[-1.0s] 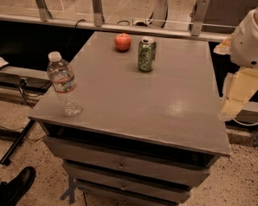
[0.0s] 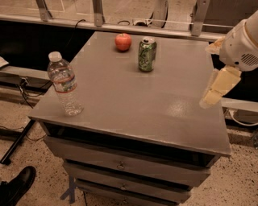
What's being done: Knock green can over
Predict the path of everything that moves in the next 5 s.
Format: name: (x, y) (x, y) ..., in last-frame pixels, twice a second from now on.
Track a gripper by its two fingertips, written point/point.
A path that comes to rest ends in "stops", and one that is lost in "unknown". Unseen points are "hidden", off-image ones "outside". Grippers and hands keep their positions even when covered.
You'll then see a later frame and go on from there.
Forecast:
green soda can: (147, 54) (147, 54) (147, 54) (147, 54) (146, 55) (144, 55) (145, 51) (146, 48) (149, 53) (154, 63) (152, 69)
robot gripper: (203, 105)/(207, 49) (181, 91)/(197, 46) (162, 81)/(184, 45) (148, 73)/(171, 45) (143, 66)/(161, 45) (138, 59)/(150, 44) (137, 53)/(148, 41) (139, 50)/(147, 37) (143, 58)/(149, 45) (148, 69)/(151, 54) (147, 76)/(148, 60)

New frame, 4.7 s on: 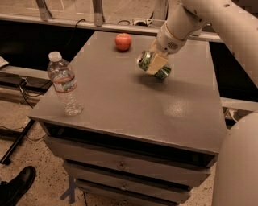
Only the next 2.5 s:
green soda can: (154, 65) (151, 70) (149, 73) stops
robot gripper: (148, 72)/(151, 56) (147, 78)/(147, 61) (147, 83)/(144, 59) (152, 85)/(147, 53) (167, 80)/(162, 45) (177, 76)/(172, 39)

